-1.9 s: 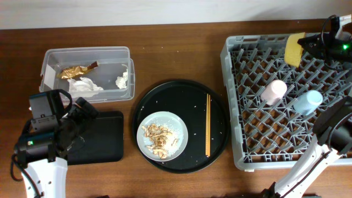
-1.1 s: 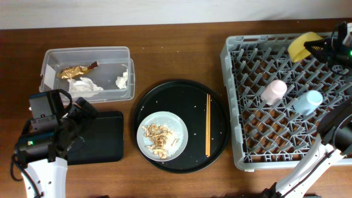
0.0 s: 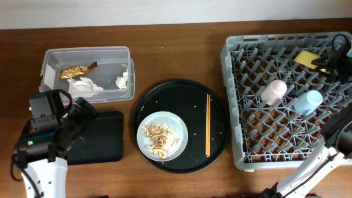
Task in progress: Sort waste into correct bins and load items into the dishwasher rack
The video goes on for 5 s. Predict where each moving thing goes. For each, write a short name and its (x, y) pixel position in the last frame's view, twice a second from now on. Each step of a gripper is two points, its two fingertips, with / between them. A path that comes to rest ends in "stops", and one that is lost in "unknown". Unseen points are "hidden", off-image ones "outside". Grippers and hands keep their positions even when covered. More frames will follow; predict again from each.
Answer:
yellow bowl: (310, 62) (311, 63) (311, 63) (309, 65) (304, 70) hidden (306, 69) stops
robot's right gripper: (313, 61)/(316, 67) (336, 39)/(336, 40) (326, 49)/(326, 49) (309, 60)/(309, 60) (287, 51)/(309, 69) (202, 83)/(229, 85) (186, 99)/(214, 95) (195, 111)/(203, 110) (199, 118)/(208, 119) (200, 119)/(208, 120) (205, 118)/(205, 118)

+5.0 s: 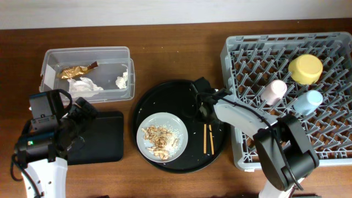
wooden chopstick: (205, 123) (245, 77) (241, 96) stops
wooden chopstick: (210, 124) (210, 127) (210, 127) (210, 127) (210, 127) (241, 80) (240, 95) stops
robot's left gripper: (72, 132)/(92, 108) (72, 132)/(92, 108) (72, 132)/(92, 108) (72, 132)/(92, 108) (72, 132)/(92, 108) (72, 132)/(92, 108) (72, 132)/(92, 108) (72, 132)/(92, 108) (76, 131)/(96, 107) (144, 121)/(167, 115) (174, 128)/(202, 131)
robot's right gripper: (205, 119)/(205, 119) (244, 70)/(244, 70) (228, 81)/(245, 81) (202, 116)/(213, 115) (209, 122)/(212, 122) (242, 72)/(242, 72) (235, 73)/(256, 74) (292, 68)/(317, 84) (324, 75)/(346, 97) stops

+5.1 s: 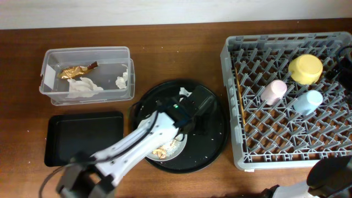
pale grey plate: (162, 136) (162, 136) (161, 135) (160, 134) (156, 131) (136, 126) (119, 121) (110, 117) (104, 117) (97, 119) (90, 120)
rice and food scraps: (159, 140) (159, 140) (158, 139) (157, 137) (151, 134) (133, 130) (115, 126) (102, 123) (94, 124) (87, 127) (80, 132)
robot's left gripper: (176, 124)/(204, 126) (179, 129)/(197, 127) (180, 129)/(190, 128) (184, 129)/(184, 129) (183, 129)/(183, 129) (164, 124)/(164, 124) (144, 107)/(144, 107) (132, 101)/(132, 101) (117, 95)/(117, 95) (108, 95)/(108, 95) (92, 97)/(92, 97)

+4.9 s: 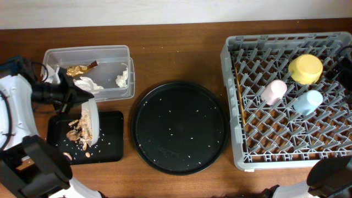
pale grey plate: (91, 120) (83, 120) (81, 119) (85, 120) (120, 117) (168, 110) (172, 112) (171, 119) stops
rice and food scraps: (81, 129) (79, 136) stops
robot's left gripper: (94, 96)/(94, 96) (80, 100)/(80, 100) (75, 104)/(75, 104) (76, 102)/(76, 102) (91, 101)/(91, 101) (189, 109)/(189, 109) (193, 116)/(193, 116) (185, 117)/(203, 121) (106, 96)/(132, 86) (46, 117)/(70, 94) (46, 117)/(71, 94)
robot's right gripper: (323, 75)/(346, 97) (323, 75)/(346, 97) (323, 75)/(346, 97) (323, 75)/(346, 97) (323, 75)/(346, 97) (323, 75)/(346, 97) (323, 75)/(346, 97) (323, 75)/(346, 97) (324, 75)/(346, 97) (320, 63)/(335, 87) (200, 90)/(229, 90)

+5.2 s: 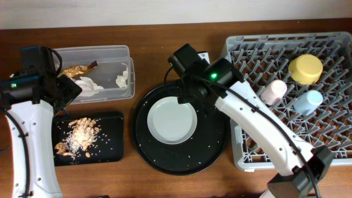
pale grey plate: (172, 120) (172, 120) (172, 120) (176, 119) (240, 68) (252, 62) (252, 64) (252, 65) (251, 65) (245, 66) (245, 66)
robot's right gripper: (186, 91)/(213, 88) (183, 114)/(197, 110) (189, 116)/(199, 114) (199, 112)/(199, 112) (268, 71)/(268, 71) (281, 61)/(281, 61) (266, 65)/(274, 66) (259, 60)/(283, 65) (290, 60)/(290, 60) (261, 64)/(262, 64) (266, 96)/(278, 100)

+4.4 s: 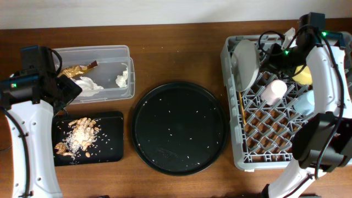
robot's left gripper: (46, 117)/(70, 94) (46, 117)/(70, 94) (46, 117)/(70, 94) (46, 117)/(71, 94) (46, 117)/(71, 94) (46, 117)/(71, 94) (46, 117)/(70, 94) (46, 117)/(70, 94) (46, 117)/(70, 94) (56, 134)/(83, 112) (96, 126)/(123, 122)
robot's right gripper: (261, 67)/(261, 67) (269, 84)/(278, 88) (250, 145)/(279, 150) (246, 133)/(274, 137) (228, 133)/(250, 124) (229, 128)/(254, 117) (247, 120)/(275, 119) stops

